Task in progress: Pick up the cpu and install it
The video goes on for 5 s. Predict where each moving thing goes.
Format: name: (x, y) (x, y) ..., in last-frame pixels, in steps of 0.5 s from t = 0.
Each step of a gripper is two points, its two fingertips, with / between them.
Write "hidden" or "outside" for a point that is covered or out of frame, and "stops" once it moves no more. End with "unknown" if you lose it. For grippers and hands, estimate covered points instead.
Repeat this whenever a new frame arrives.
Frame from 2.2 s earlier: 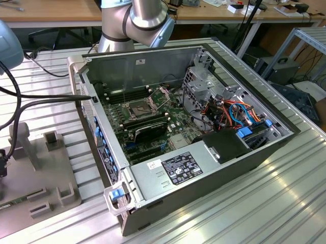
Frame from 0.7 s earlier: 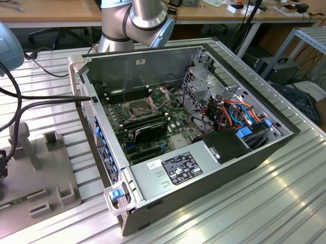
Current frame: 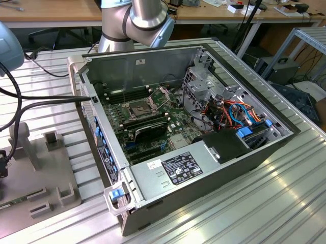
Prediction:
gripper: (1, 184)/outside (1, 184)/outside (1, 184)/outside outside outside outside outside outside outside stops

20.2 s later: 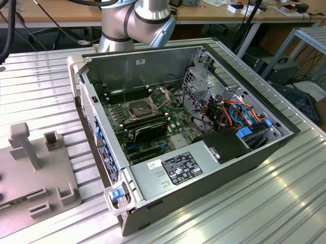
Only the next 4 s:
silver square CPU: hidden hidden hidden hidden (1, 126) (5, 125) (11, 123) (13, 122) (15, 121)
gripper: outside outside outside (6, 126)/outside (15, 124)/outside (22, 123)/outside (30, 121)/outside (35, 120)/(3, 127) (35, 120)/(4, 127)

